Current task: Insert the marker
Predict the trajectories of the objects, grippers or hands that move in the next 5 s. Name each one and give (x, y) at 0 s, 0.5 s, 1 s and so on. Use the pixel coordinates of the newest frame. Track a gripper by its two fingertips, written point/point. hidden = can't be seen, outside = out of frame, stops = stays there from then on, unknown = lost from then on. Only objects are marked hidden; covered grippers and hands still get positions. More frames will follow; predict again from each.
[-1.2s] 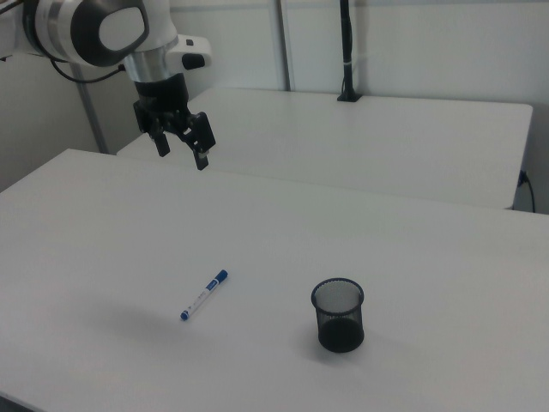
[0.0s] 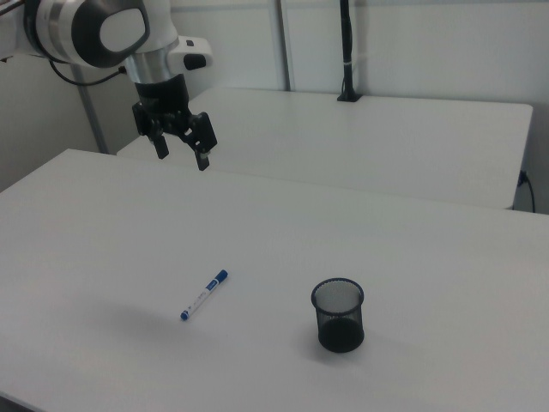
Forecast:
blue and white marker: (204, 295) (204, 295) (204, 295) (204, 295) (204, 295) (213, 279) (231, 251) (262, 241) (306, 248) (335, 258) (348, 272)
gripper: (204, 167)/(167, 156) (213, 187)/(172, 183) (229, 229)/(194, 223) (231, 274)/(201, 265) (229, 284)/(210, 277) (226, 272)/(222, 270) (237, 249)/(233, 247) (295, 197)/(289, 195) (340, 207)/(333, 206) (350, 225)/(343, 224) (364, 237)/(356, 236)

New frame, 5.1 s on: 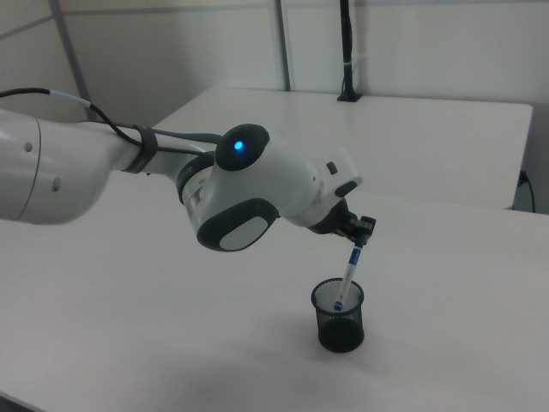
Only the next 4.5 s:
blue and white marker: (349, 274) (346, 274) (343, 286) (341, 294) (341, 300) (341, 306) stops
gripper: (365, 239)/(357, 237) (362, 239)/(355, 238) (361, 243)/(354, 241) (358, 260)/(351, 258) (363, 252)/(346, 248) (369, 237)/(329, 227) (326, 185)/(284, 171) (277, 159)/(238, 137) (228, 168)/(192, 153) (222, 170)/(188, 161)

